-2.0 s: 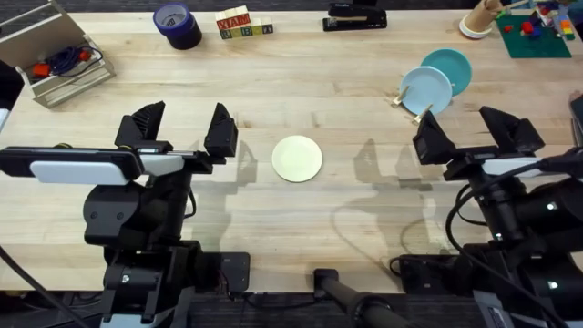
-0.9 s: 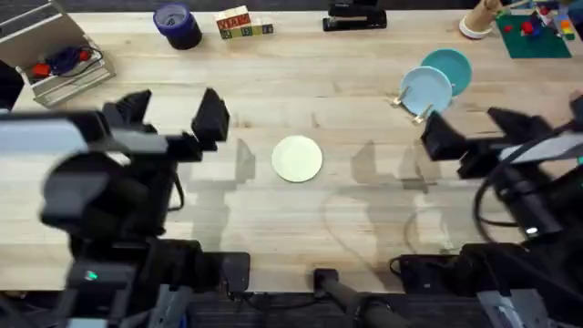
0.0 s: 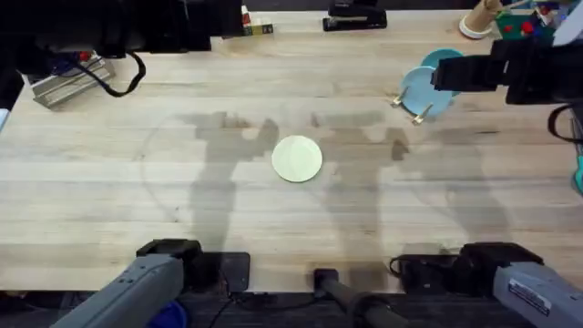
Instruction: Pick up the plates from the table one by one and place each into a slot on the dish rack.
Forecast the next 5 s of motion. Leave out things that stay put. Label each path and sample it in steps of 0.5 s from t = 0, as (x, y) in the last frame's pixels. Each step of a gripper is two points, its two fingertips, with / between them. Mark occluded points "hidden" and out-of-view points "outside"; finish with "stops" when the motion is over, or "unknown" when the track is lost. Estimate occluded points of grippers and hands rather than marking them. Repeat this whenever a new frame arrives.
robot's left gripper: (176, 26)/(231, 22) (186, 28)/(238, 23) (217, 59)/(262, 47) (238, 58)/(249, 51) (256, 73)/(256, 73) (262, 86)/(262, 86) (265, 105)/(265, 104) (268, 123)/(268, 123) (276, 138)/(276, 138) (275, 148)/(276, 148) (274, 161)/(274, 161)

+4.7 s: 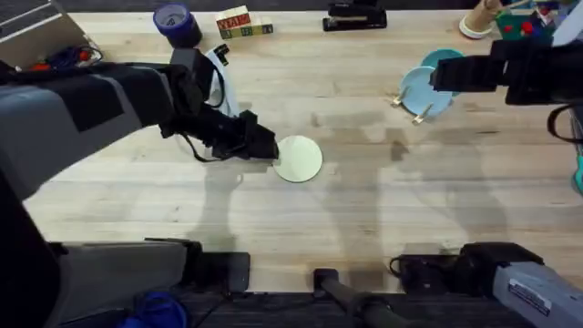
robot's left gripper: (275, 153)/(275, 153) (277, 165)/(277, 165) stops
robot's right gripper: (437, 79)/(487, 80) (437, 79)/(487, 80) (437, 79)/(487, 79) (422, 85)/(465, 86) (381, 101)/(412, 107) (343, 137)/(372, 135) (317, 138)/(344, 129) (312, 141)/(339, 134) (302, 140)/(327, 135) (295, 150)/(319, 145) (293, 150)/(312, 145)

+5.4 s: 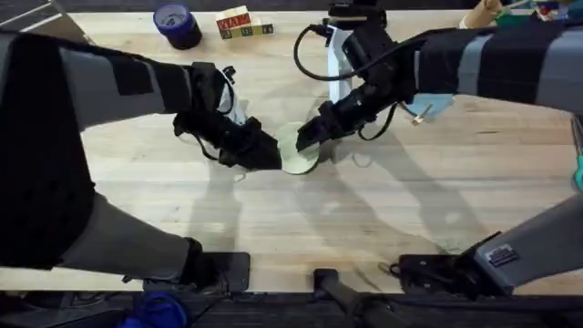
pale yellow plate: (296, 149) (295, 148) (295, 148) (295, 146) (294, 145) (303, 114) (319, 79) (369, 36) (439, 9) (485, 12) (526, 16)
robot's left gripper: (278, 164)/(278, 164) (278, 165)/(278, 164) (274, 163)/(274, 163) (249, 128)/(249, 128) (205, 84)/(220, 81) (183, 86)/(235, 78) stops
robot's right gripper: (300, 148)/(308, 146) (303, 145)/(303, 145) (302, 145)/(302, 145) (302, 145)/(303, 145) (304, 143)/(304, 143) (307, 122)/(307, 122) (322, 72)/(323, 72) (378, 31)/(378, 31) outside outside (547, 16)/(547, 16)

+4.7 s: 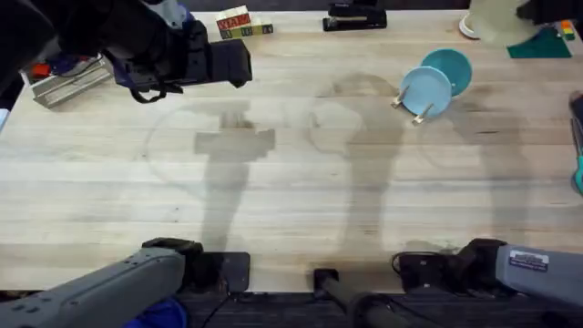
pale yellow plate: (504, 14) (540, 17) (539, 16) (537, 16) (526, 26) (516, 36) (498, 43) (474, 43) (467, 51) (466, 56) (463, 59)
robot's right gripper: (524, 8)/(524, 8) (566, 10)/(566, 10) (565, 8)/(566, 8) (563, 8)/(563, 8) (554, 21)/(554, 21) (536, 37)/(536, 37) (509, 46)/(510, 46) (487, 40)/(487, 40) (479, 51)/(479, 51) (482, 52)/(482, 52) (474, 57)/(475, 57)

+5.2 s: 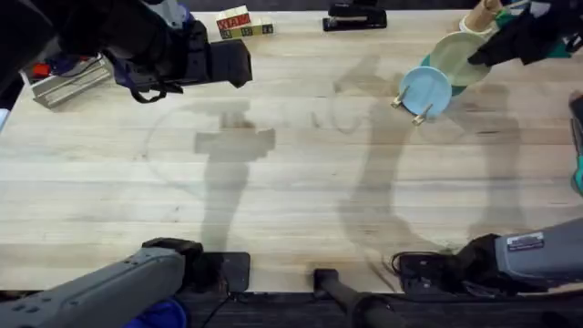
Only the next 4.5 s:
pale yellow plate: (461, 59) (456, 61) (452, 67) (443, 73) (440, 76) stops
robot's right gripper: (472, 57)/(472, 57) (468, 59)/(468, 59) (463, 64)/(463, 64) (452, 71)/(452, 70) (450, 72)/(453, 69) (450, 72)/(453, 69) (461, 52)/(464, 48) (485, 24)/(491, 17) (473, 41)/(509, 3) (493, 22)/outside

